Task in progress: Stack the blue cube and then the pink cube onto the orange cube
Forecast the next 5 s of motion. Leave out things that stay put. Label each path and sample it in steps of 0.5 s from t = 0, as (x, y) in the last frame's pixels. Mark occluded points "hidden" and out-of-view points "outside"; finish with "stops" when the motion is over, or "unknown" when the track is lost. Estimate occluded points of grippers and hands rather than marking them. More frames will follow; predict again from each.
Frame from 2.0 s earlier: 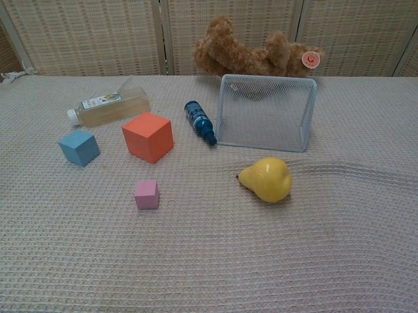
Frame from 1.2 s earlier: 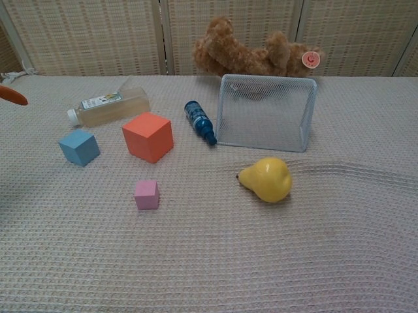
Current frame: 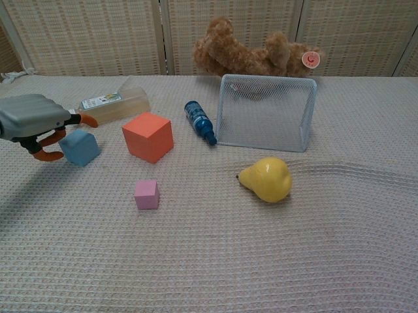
blue cube: (80, 147) (82, 146) (79, 130) (102, 106) (142, 112) (151, 111) (142, 110) (143, 113) (144, 114) stops
robot's left hand: (58, 151) (64, 147) (57, 132) (78, 95) (124, 110) (136, 108) (129, 108) (129, 111) (131, 111) (130, 108) (70, 161)

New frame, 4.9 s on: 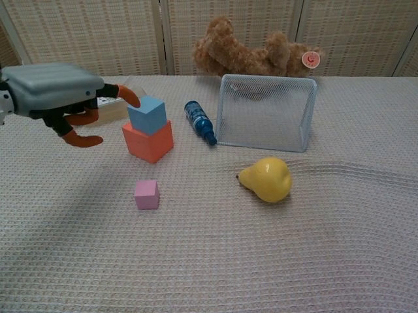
pink cube: (147, 194) (147, 194) (147, 194) (147, 194) (147, 194) (145, 194) (140, 194) (137, 188) (101, 130) (117, 84) (140, 83)
robot's left hand: (88, 134) (74, 218) (110, 216) (115, 203) (132, 200) (130, 200) (124, 197) (123, 194) (83, 135) (95, 77) (127, 88)

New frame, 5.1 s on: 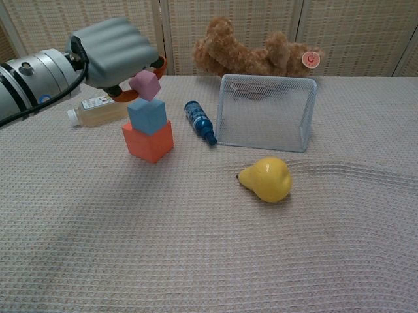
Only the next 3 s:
pink cube: (145, 85) (147, 89) (145, 93) (144, 93) (147, 95) stops
robot's left hand: (131, 89) (134, 93) (132, 97) (130, 96) (131, 97) (120, 92) (45, 105)

